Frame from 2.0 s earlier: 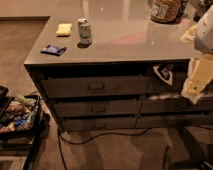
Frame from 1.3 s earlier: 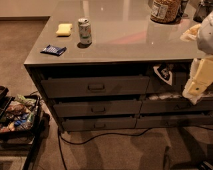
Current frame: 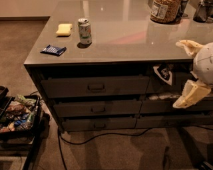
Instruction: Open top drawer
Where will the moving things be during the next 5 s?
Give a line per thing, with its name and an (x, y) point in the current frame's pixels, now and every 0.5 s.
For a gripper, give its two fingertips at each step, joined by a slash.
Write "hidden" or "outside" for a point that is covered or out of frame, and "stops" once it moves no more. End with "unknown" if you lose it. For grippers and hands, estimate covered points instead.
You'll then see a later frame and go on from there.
white robot gripper with yellow fingers: (176, 44)/(174, 106) (173, 45)/(170, 106) (165, 48)/(160, 104) (159, 50)/(154, 104) (154, 54)/(150, 106) (146, 60)/(143, 109) (137, 65)/(135, 110) (136, 67)/(135, 111) (133, 71)/(132, 114) (129, 78)/(129, 118) (126, 77)/(125, 115)

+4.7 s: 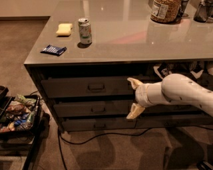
white robot gripper with yellow fingers: (128, 79)/(127, 118) (125, 75)/(124, 113) (122, 74)/(122, 110) (120, 74)/(120, 108) (117, 73)/(118, 106) (116, 71)/(118, 104) (115, 69)/(117, 102) (113, 74)/(115, 96) (113, 76)/(113, 87) (113, 77)/(113, 86) (113, 78)/(113, 86)

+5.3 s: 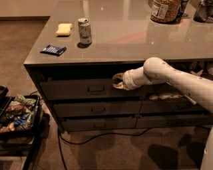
grey drawer with metal handle: (95, 88) (95, 89) (95, 90) (95, 91) (95, 91) (95, 92) (95, 94) (95, 94) (95, 96) (95, 97) (96, 100)
white robot gripper with yellow fingers: (113, 78)/(113, 85) (113, 80)/(113, 87) (112, 82)/(113, 88) (113, 83)/(113, 90) (113, 85)/(113, 91) (113, 87)/(113, 93) (113, 89)/(113, 95) (113, 90)/(114, 96) (114, 93)/(114, 99) (114, 96)/(115, 102) (115, 100)/(115, 106)

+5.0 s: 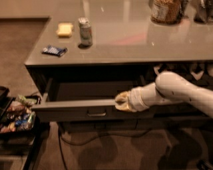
white robot gripper with yellow fingers: (115, 100)/(115, 106) (115, 100)/(115, 107) (114, 98)/(115, 115) (116, 87)/(120, 125) (115, 85)/(119, 124) (115, 84)/(118, 120) (115, 82)/(118, 115) (114, 91)/(115, 105) (113, 96)/(114, 98) (113, 94)/(113, 96) (112, 92)/(112, 94)

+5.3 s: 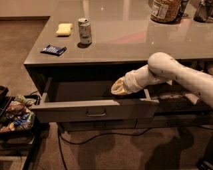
grey drawer with metal handle: (95, 100) (95, 100) (95, 102) (95, 105) (95, 108) (95, 110) (95, 111) (95, 112) (95, 113) (95, 117) (96, 120)
white robot gripper with yellow fingers: (111, 91)/(112, 93) (113, 94)/(114, 96) (116, 99)/(116, 101) (118, 104)/(119, 106) (119, 110)/(120, 113) (118, 113)/(120, 116) (117, 116)/(119, 119) (117, 118)/(119, 121) (117, 120)/(119, 123) (118, 126)/(119, 129) (118, 132)/(120, 136)

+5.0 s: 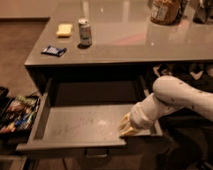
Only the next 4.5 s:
white robot gripper with yellow fingers: (118, 132)/(120, 136) (117, 130)/(118, 133) (115, 125)/(116, 128) (113, 119)/(114, 122) (115, 108)/(116, 111) (128, 100)/(128, 103) (145, 99)/(146, 101) (149, 101)/(149, 103) (152, 103)/(153, 105) (154, 104)/(155, 107)

